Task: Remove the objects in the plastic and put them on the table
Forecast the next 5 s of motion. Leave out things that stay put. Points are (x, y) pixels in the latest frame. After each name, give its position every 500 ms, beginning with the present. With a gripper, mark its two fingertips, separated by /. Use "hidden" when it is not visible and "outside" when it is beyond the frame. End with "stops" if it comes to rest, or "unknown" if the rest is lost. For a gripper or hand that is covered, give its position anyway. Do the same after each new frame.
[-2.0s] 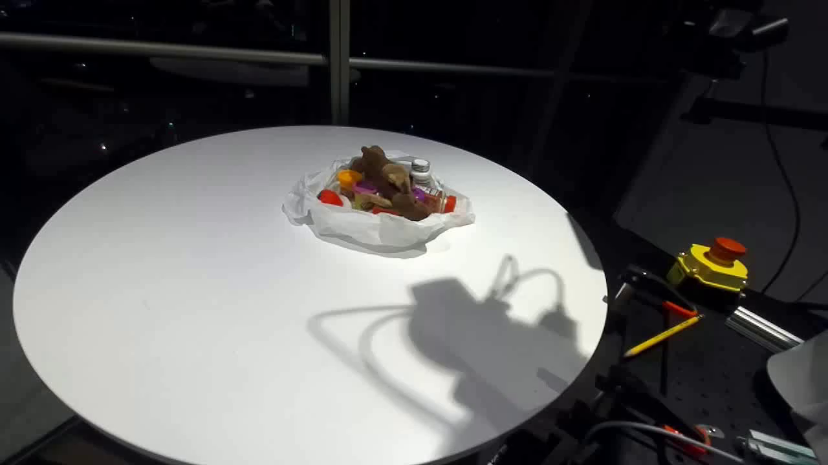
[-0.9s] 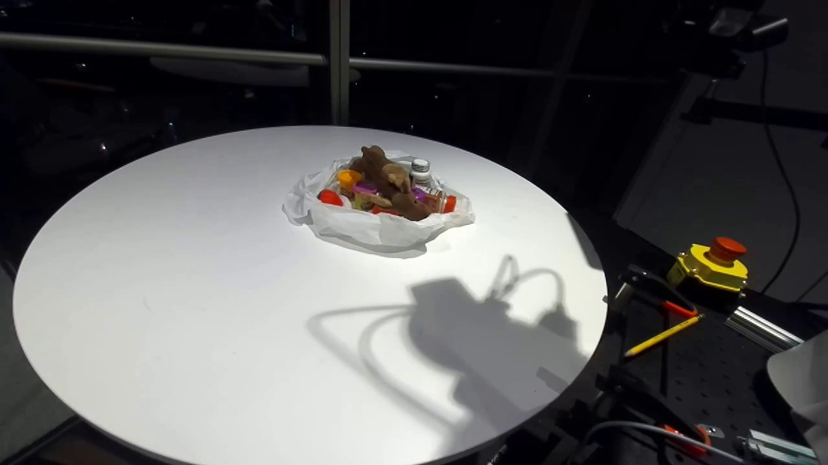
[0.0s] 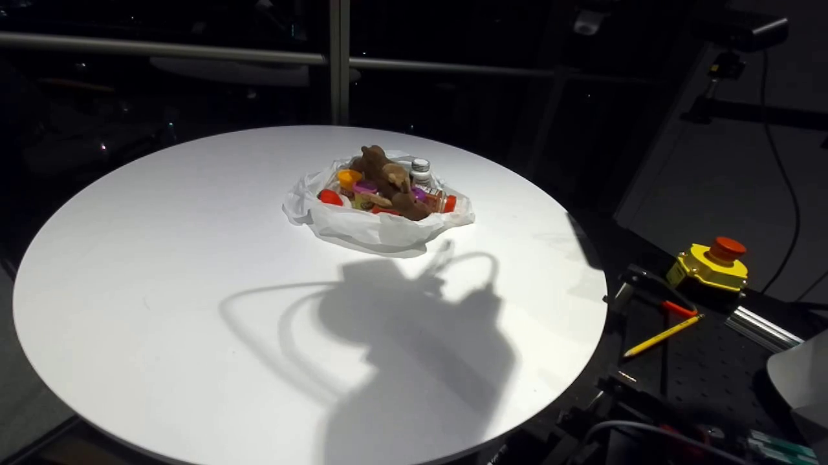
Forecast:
brown plush moose: (388, 183) (388, 183) (388, 183) (388, 183) (383, 173) (361, 139) (308, 183) (294, 315) (320, 293) (327, 295) (334, 297)
gripper: (568, 67)/(573, 68) (457, 109)/(425, 113) (409, 147)/(371, 154) (402, 161)/(368, 169) (381, 159)/(368, 161) (358, 103)/(351, 104) (295, 134)/(286, 137) (271, 273)/(262, 281) (303, 254)/(295, 261) (322, 196)/(284, 217) (380, 141)/(333, 156)

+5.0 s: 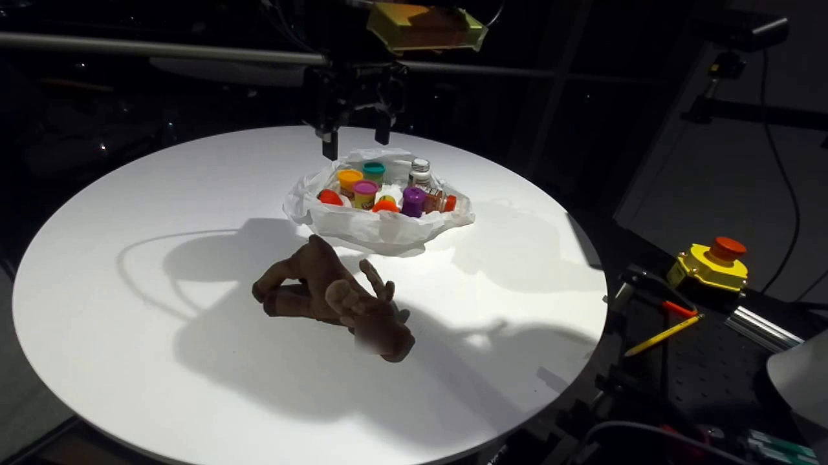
dough tub with pink lid: (365, 196) (365, 196) (365, 196) (365, 196) (365, 196) (368, 189) (371, 181) (383, 175) (411, 211) (399, 261) (393, 269)
gripper: (380, 141)/(333, 156) (392, 147)/(348, 160) (396, 156)/(355, 173) (388, 178)/(351, 195) (383, 181)/(348, 197) (383, 185)/(349, 200) (383, 192)/(364, 201) (394, 163)/(371, 170) (443, 213)/(421, 228) (412, 258)/(389, 272) (411, 254)/(373, 277)

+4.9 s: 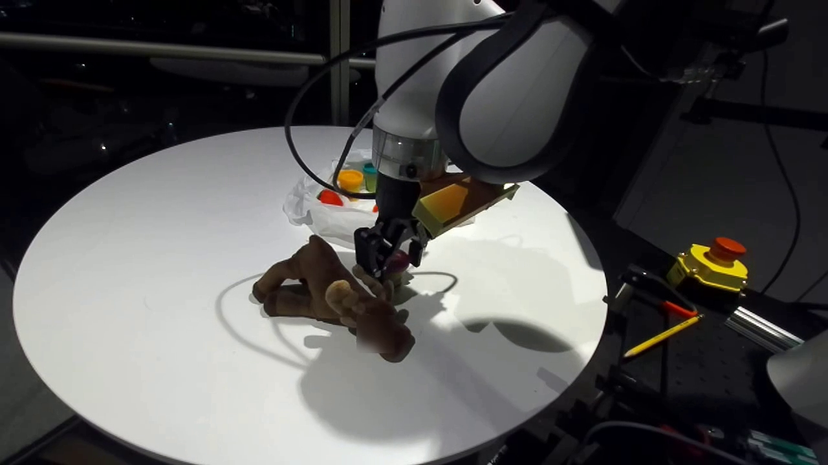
dough tub with red-orange lid: (386, 211) (386, 211) (386, 211) (386, 211) (381, 210) (379, 209) (377, 208) (381, 207) (412, 192) (426, 214) (436, 241)
gripper: (411, 263)/(381, 283) (403, 201)/(356, 219) (410, 185)/(363, 191) (406, 220)/(361, 221) (395, 213)/(351, 208) (399, 208)/(356, 200) (392, 211)/(365, 204) (394, 208)/(375, 203) (422, 191)/(400, 190) (474, 212)/(452, 217) (454, 279)/(434, 286)

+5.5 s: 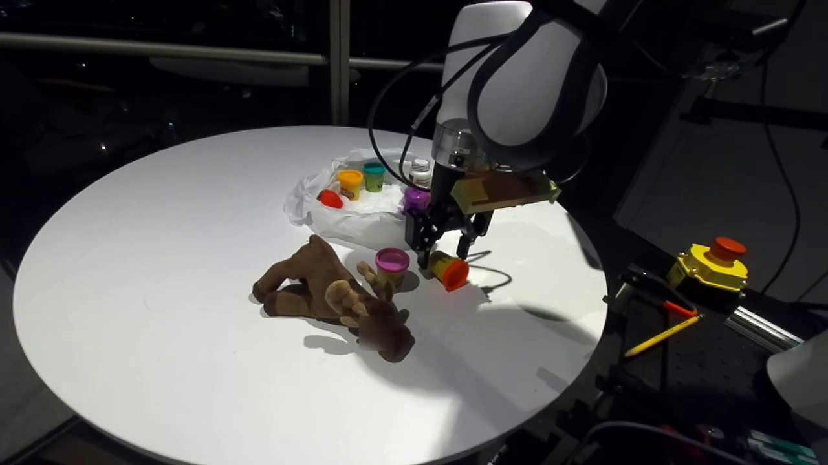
purple container: (414, 203) (414, 203) (414, 203) (414, 203) (416, 201) (418, 199) (436, 194) (480, 212) (505, 233) (505, 247) (505, 247)
gripper: (459, 256)/(424, 265) (454, 210)/(408, 210) (438, 177)/(394, 170) (435, 188)/(392, 183) (437, 201)/(399, 198) (430, 204)/(408, 202) (448, 184)/(424, 182) (509, 203)/(484, 203) (516, 236)/(493, 237) (523, 235)/(488, 238) (499, 184)/(461, 192)

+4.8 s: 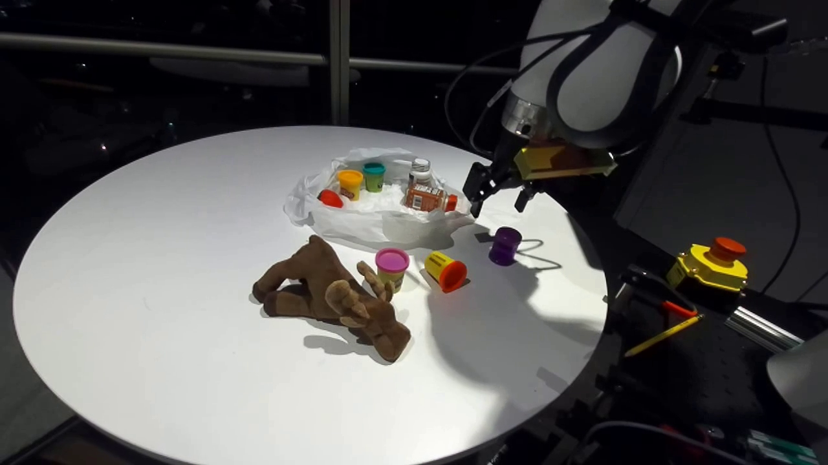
white pill bottle: (419, 177) (419, 177) (419, 177) (419, 177) (420, 177) (421, 176) (422, 176) (427, 175) (433, 183) (424, 190) (418, 194)
spice bottle with red cap: (430, 200) (430, 200) (430, 200) (430, 200) (430, 200) (430, 200) (430, 200) (431, 204) (427, 216) (420, 217) (417, 218)
gripper: (515, 208)/(475, 214) (467, 160)/(428, 168) (440, 174)/(399, 172) (433, 173)/(394, 168) (434, 165)/(395, 158) (433, 170)/(401, 165) (433, 170)/(413, 167) (439, 169)/(418, 166) (447, 179)/(425, 177) (434, 191)/(412, 189) (430, 191)/(407, 190)

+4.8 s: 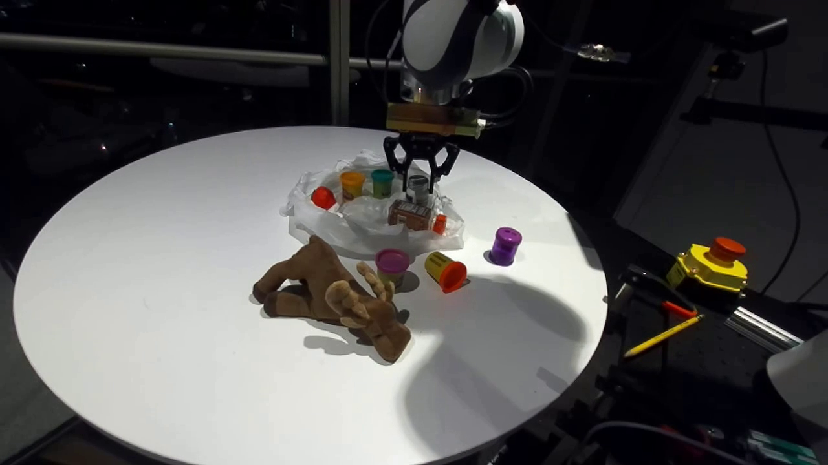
white pill bottle: (418, 194) (423, 189) (449, 167) (490, 175) (486, 198) stops
gripper: (430, 190)/(407, 189) (432, 189)/(410, 187) (464, 158)/(440, 154) (506, 169)/(483, 164) (500, 192)/(479, 188) (504, 175)/(466, 167) (449, 148)/(406, 140) (405, 172)/(360, 171) (384, 186)/(340, 187) (373, 185)/(330, 184) (367, 184)/(329, 181)

